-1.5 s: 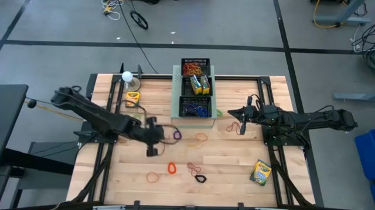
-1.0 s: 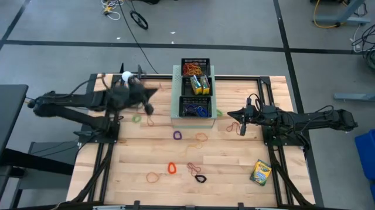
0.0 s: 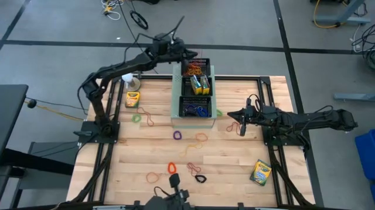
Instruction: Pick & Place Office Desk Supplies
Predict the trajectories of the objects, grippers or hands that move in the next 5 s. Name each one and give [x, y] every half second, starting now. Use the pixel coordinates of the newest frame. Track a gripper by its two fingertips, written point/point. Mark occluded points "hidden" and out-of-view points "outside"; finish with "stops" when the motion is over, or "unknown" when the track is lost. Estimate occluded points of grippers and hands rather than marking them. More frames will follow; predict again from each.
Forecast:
red rubber band: [199, 55] [199, 62] [198, 68] stops
green hair tie: [218, 113] [218, 113] [218, 113] [218, 113] [218, 113] [218, 113] [218, 113] [218, 113] [218, 111] [222, 99] [214, 96]
robot's left gripper: [196, 54]/[196, 54] [194, 57]/[196, 60] [180, 66]/[181, 68] [166, 90]/[167, 91] [163, 94]/[163, 95] stops
robot's right gripper: [227, 113]/[227, 113] [227, 113]/[227, 113] [229, 107]/[229, 107] [229, 104]/[230, 104] [238, 119]/[238, 119] [229, 117]/[231, 116] [225, 115]/[229, 110] [221, 115]/[224, 109] [219, 113]/[220, 111] [227, 105]/[227, 104] [219, 98]/[220, 96]

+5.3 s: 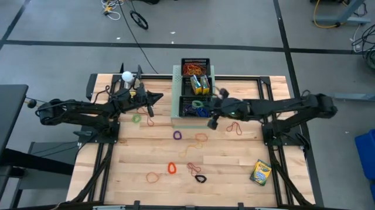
robot's left gripper: [163, 94]/[163, 95] [163, 94]/[163, 95] [163, 94]/[163, 95] [163, 94]/[163, 95] [163, 94]/[163, 94] [166, 100]/[166, 100] [172, 111]/[171, 111] [176, 126]/[176, 127] [166, 145]/[166, 145] [154, 167]/[154, 173] [154, 170]/[154, 175]
robot's right gripper: [203, 106]/[203, 105] [199, 107]/[201, 102] [211, 111]/[212, 106] [215, 128]/[215, 127] [216, 132]/[216, 132] [217, 130]/[217, 129] stops

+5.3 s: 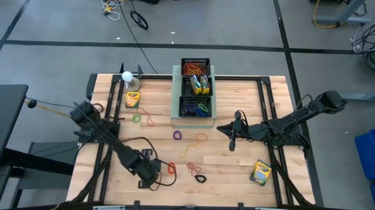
orange rubber band: hidden hidden [175, 56] [194, 62] [195, 65] stops
robot's left gripper: [153, 170]/[152, 171] [157, 111]/[157, 111] [171, 58]/[171, 58] [190, 58]/[190, 59] [183, 61]/[185, 65] [167, 74]/[167, 74] [161, 101]/[161, 102] [158, 107]/[159, 108] stops
robot's right gripper: [217, 129]/[217, 128] [217, 129]/[217, 128] [217, 129]/[217, 128] [217, 129]/[217, 128] [217, 129]/[217, 128] [217, 129]/[217, 128] [217, 129]/[217, 128] [216, 127]/[216, 126] [214, 129]/[214, 128] [215, 135]/[215, 135] [207, 157]/[207, 157]

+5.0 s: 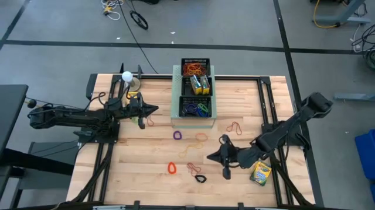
robot's right gripper: [207, 157]/[207, 157] [204, 160]/[204, 155] [201, 167]/[202, 157] [199, 175]/[199, 165] [198, 171]/[200, 161] [189, 157]/[190, 153] [185, 140]/[187, 137] [188, 144]/[190, 142] [185, 148]/[186, 144] [190, 162]/[191, 156] [199, 176]/[200, 167]

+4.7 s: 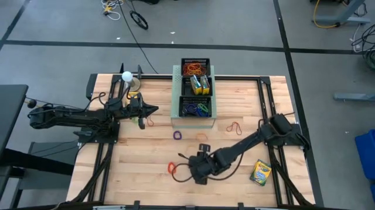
black hair tie: hidden hidden hidden hidden hidden hidden hidden [204, 136] [206, 74] [200, 61] [203, 59]
robot's right gripper: [194, 168]/[195, 160] [202, 179]/[202, 169] [203, 181]/[203, 171] [202, 171]/[203, 162] [204, 180]/[204, 171] [203, 180]/[204, 175] [204, 179]/[204, 177] [206, 147]/[206, 145] [208, 66]/[209, 64] [203, 58]/[204, 57] [207, 54]/[208, 53]

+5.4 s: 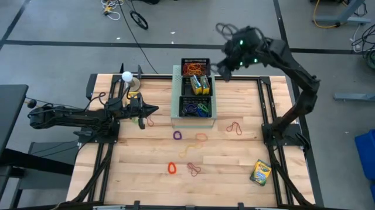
black hair tie: [214, 68] [201, 86] [196, 98] [199, 109] stops
robot's right gripper: [217, 66]/[218, 65] [203, 98]/[204, 97] [201, 104]/[203, 101] [197, 113]/[199, 108] [195, 140]/[195, 139] [205, 155]/[206, 152] [206, 162]/[207, 156] [206, 162]/[208, 155] [206, 165]/[210, 156] [195, 170]/[197, 162] [196, 169]/[197, 165]

